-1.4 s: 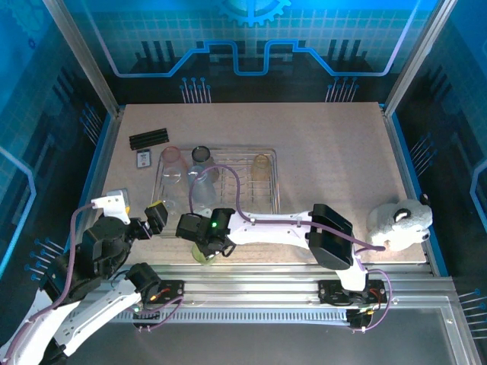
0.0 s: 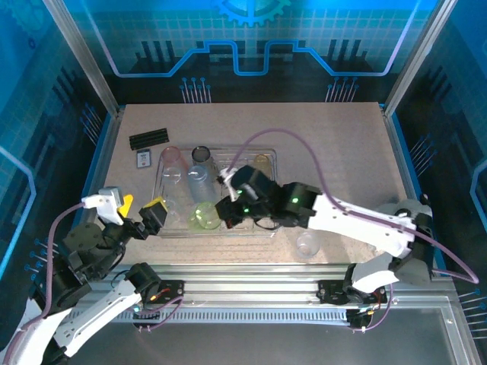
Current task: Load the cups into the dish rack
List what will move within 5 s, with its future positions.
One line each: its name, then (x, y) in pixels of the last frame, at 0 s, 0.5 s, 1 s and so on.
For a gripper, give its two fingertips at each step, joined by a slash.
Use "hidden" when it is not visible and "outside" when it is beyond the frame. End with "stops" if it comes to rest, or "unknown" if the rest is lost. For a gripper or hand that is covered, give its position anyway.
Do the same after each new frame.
green translucent cup: (205, 217) (227, 196) (248, 175) (259, 163) (257, 160) (255, 157) (260, 164) (259, 177) (259, 183) (261, 187) (261, 188)
robot's left gripper: (133, 196)/(161, 198) (197, 178)/(217, 194) (235, 161)/(246, 172) (248, 159)/(254, 168) (254, 158)/(256, 161) (238, 151)/(247, 153) (249, 164)/(263, 168) (248, 173)/(263, 179) (250, 175)/(263, 182) (252, 178)/(264, 186) (250, 177)/(265, 187)
robot's right gripper: (218, 209)/(218, 209) (268, 171)/(268, 171) (279, 160)/(279, 160) (274, 159)/(274, 159) (272, 158)/(272, 158) (294, 156)/(303, 157) (323, 173)/(338, 173) (327, 176)/(344, 174) (327, 179)/(344, 176) (328, 177)/(345, 174) (329, 176)/(346, 173)

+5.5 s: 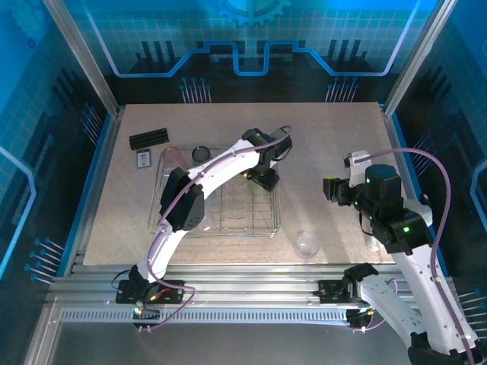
frosted clear cup: (307, 245) (307, 245) (307, 245) (307, 245) (307, 245) (307, 245) (307, 245) (307, 244) (307, 243) hidden (295, 162)
robot's left gripper: (248, 176)/(265, 187) (248, 177)/(267, 188) (246, 173)/(268, 184) (224, 165)/(253, 172) (215, 165)/(244, 168) (207, 168)/(235, 170) (204, 169)/(233, 170) (203, 169)/(232, 169) (204, 169)/(232, 169) (224, 162)/(248, 166) (248, 163)/(261, 174)
robot's right gripper: (328, 178)/(349, 174) (328, 180)/(349, 176) (325, 181)/(346, 178) (318, 199)/(337, 199) (303, 237)/(317, 236) (297, 243)/(308, 241) (296, 244)/(302, 242) (299, 246)/(303, 245) (307, 238)/(307, 238) (314, 198)/(314, 198) (297, 160)/(297, 160)

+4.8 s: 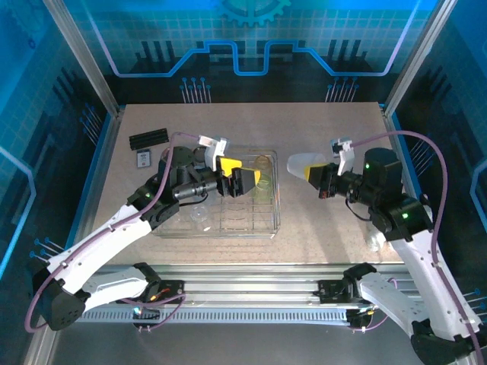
frosted clear cup: (306, 166) (283, 158) (273, 162) (271, 165) (269, 166) (262, 166) (263, 192) (261, 200) (263, 205) stops
robot's left gripper: (241, 163)/(258, 172) (255, 164)/(266, 175) (262, 162)/(266, 174) (266, 165)/(268, 170) (261, 164)/(267, 167) (249, 165)/(262, 170) (255, 187)/(267, 195) (249, 193)/(261, 201) (252, 199)/(263, 208) (252, 200)/(266, 210) (247, 199)/(268, 216)
robot's right gripper: (306, 169)/(307, 169) (292, 159)/(292, 159) (285, 166)/(285, 166) (281, 168)/(281, 168) (282, 167)/(287, 165) (313, 176)/(327, 174) (320, 184)/(336, 181) (320, 187)/(337, 184) stops

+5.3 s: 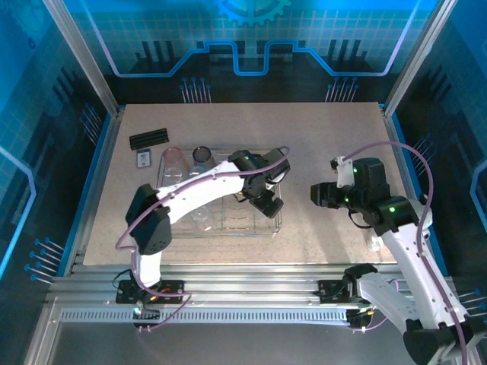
green translucent cup: (264, 186) (264, 186) (264, 186) (263, 182) (272, 174) (282, 174) (292, 173) stops
frosted clear cup: (264, 207) (264, 207) (264, 207) (264, 203) (275, 195) (285, 194) (294, 193) stops
wire dish rack: (217, 192) (217, 192) (217, 192) (218, 190) (232, 185) (241, 182) (250, 180) stops
robot's left gripper: (248, 192)/(270, 210) (218, 172)/(246, 185) (180, 175)/(211, 177) (176, 179)/(207, 179) (171, 179)/(202, 178) (171, 179)/(201, 176) (168, 178)/(197, 172) (147, 177)/(176, 168) (133, 176)/(161, 167) (136, 178)/(162, 169) (148, 177)/(173, 171)
robot's right gripper: (313, 190)/(327, 188) (291, 184)/(303, 183) (277, 189)/(285, 188) (279, 183)/(279, 183) (290, 173)/(291, 173) (308, 177)/(308, 177) (311, 174)/(312, 174) (307, 167)/(324, 170) (334, 174)/(362, 175) (339, 168)/(366, 171) (321, 168)/(347, 167)

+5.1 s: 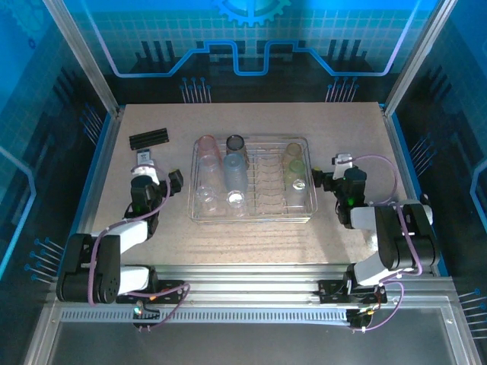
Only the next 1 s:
robot's left gripper: (150, 176)/(174, 171) (157, 172)/(182, 170) (160, 172)/(185, 172)

